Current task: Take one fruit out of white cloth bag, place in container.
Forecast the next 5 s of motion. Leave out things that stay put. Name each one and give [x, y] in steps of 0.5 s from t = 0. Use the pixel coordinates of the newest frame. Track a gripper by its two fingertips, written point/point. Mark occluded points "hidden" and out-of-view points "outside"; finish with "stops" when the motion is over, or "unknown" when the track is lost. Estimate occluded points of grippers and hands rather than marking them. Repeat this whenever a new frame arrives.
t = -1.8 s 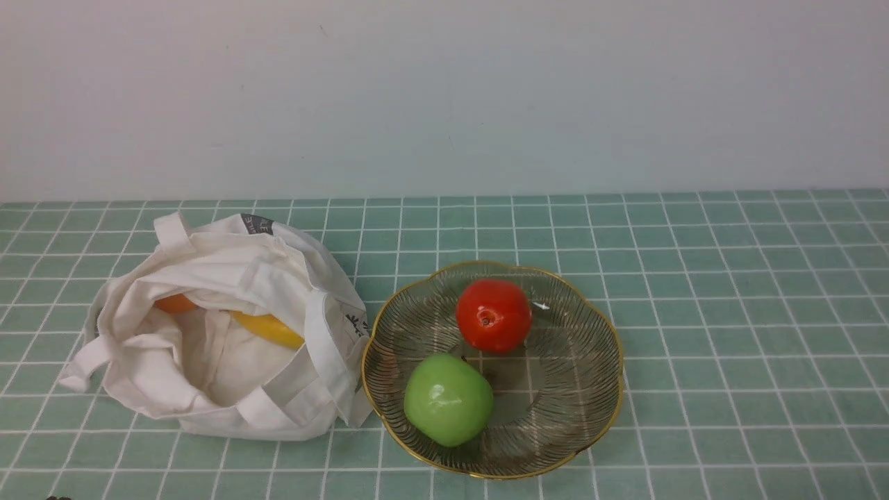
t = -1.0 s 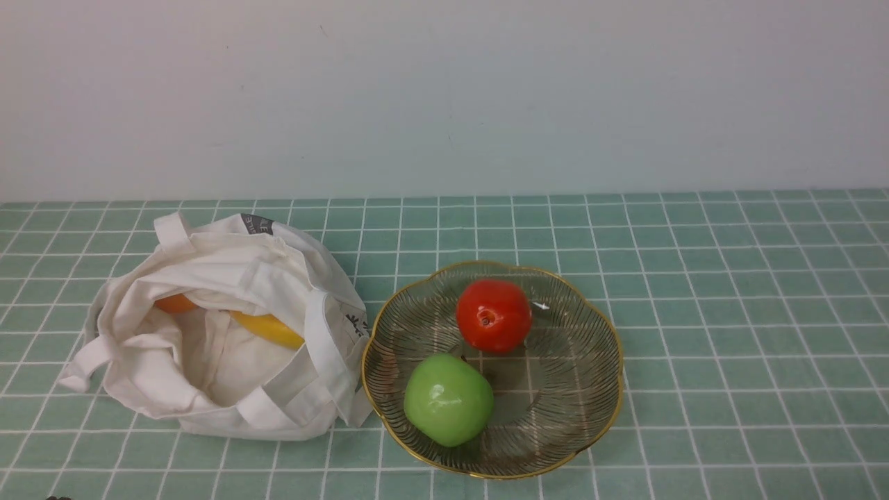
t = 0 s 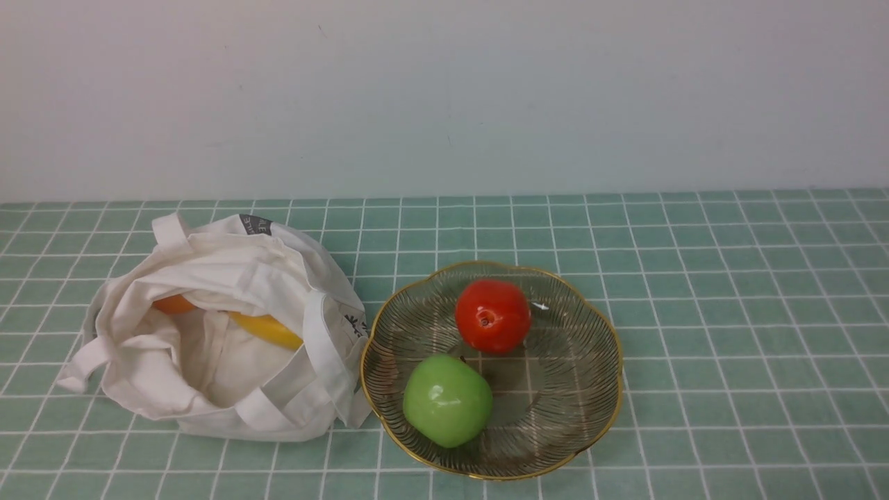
yellow banana: [254, 321] [254, 321] [254, 318] [254, 305] [256, 297] [259, 296] [260, 293] hidden hidden hidden [267, 294]
white cloth bag: [226, 329] [226, 329] [228, 327] [233, 313] [237, 305] [240, 305] [242, 306] [243, 307] [244, 308] [250, 308] [258, 308]
robot's left gripper: outside [176, 352]/[176, 352] [265, 365]/[265, 365] [261, 300]/[266, 299] [241, 304]/[288, 279] [260, 307]/[280, 294] [237, 268]/[237, 268] [246, 316]/[256, 312] [258, 319]/[298, 306] [272, 313]/[290, 308] [267, 295]/[267, 295]

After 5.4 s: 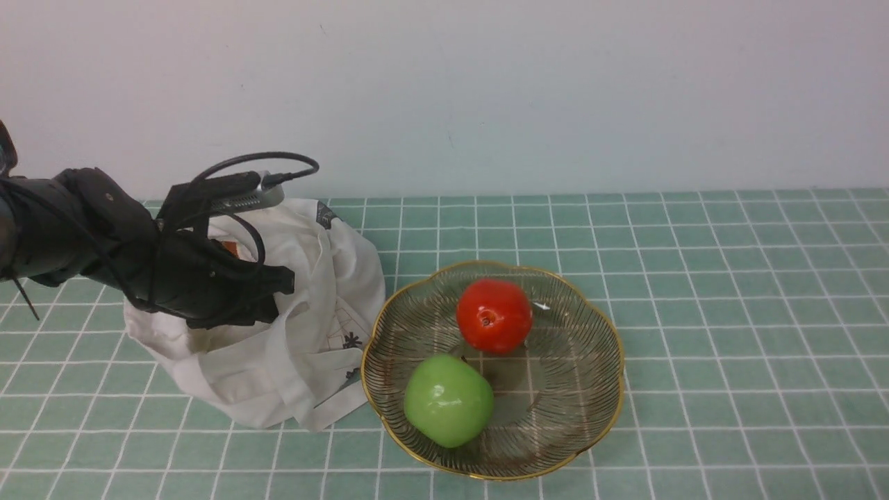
yellow banana: hidden hidden hidden [217, 277] [129, 245] [219, 220] [465, 226] [517, 263] [481, 289] [486, 342] [486, 342]
white cloth bag: [258, 308] [264, 311] [274, 312] [277, 314] [263, 339] [254, 354] stops
gold-rimmed glass bowl: [493, 369] [497, 373] [507, 381] [517, 386] stops
red round fruit: [493, 315] [495, 318] [501, 324] [504, 329] [504, 329] [504, 329] [504, 329] [504, 329] [509, 337] [525, 365] [521, 362]
green apple: [449, 400] [452, 402] [461, 407] [468, 412] [466, 412] [465, 412] [465, 412] [465, 412] [469, 416] [483, 431] [484, 428]
orange fruit: [224, 256] [238, 260] [251, 264] hidden hidden hidden hidden hidden hidden hidden hidden
robot's left gripper: [259, 314]/[277, 312] [276, 332]/[327, 331] [274, 313]/[302, 316] [212, 315]/[242, 324] [40, 325]/[85, 334] [18, 162]/[73, 168] [440, 295]/[475, 315] [465, 265]/[497, 279] [431, 300]/[464, 310] [384, 279]/[432, 299] [197, 56]/[197, 56]

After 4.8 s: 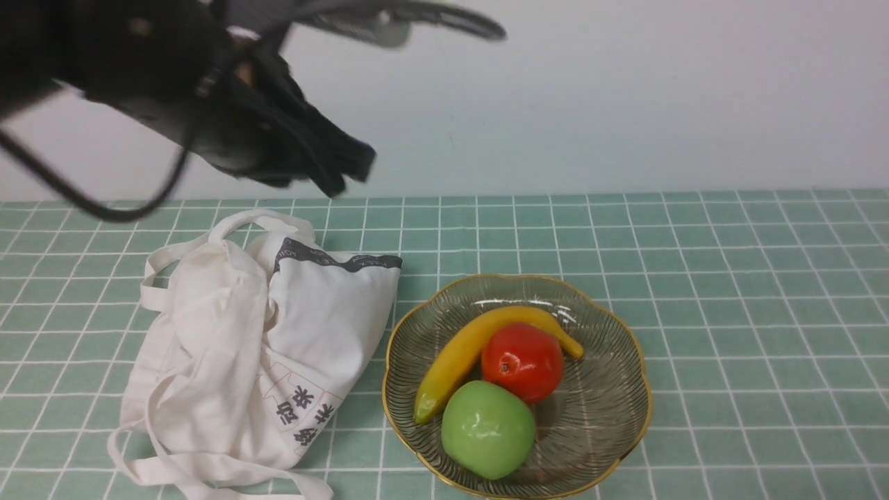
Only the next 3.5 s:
robot's left gripper: [303, 165]/[306, 166] outside outside outside [33, 477]/[33, 477] outside stops

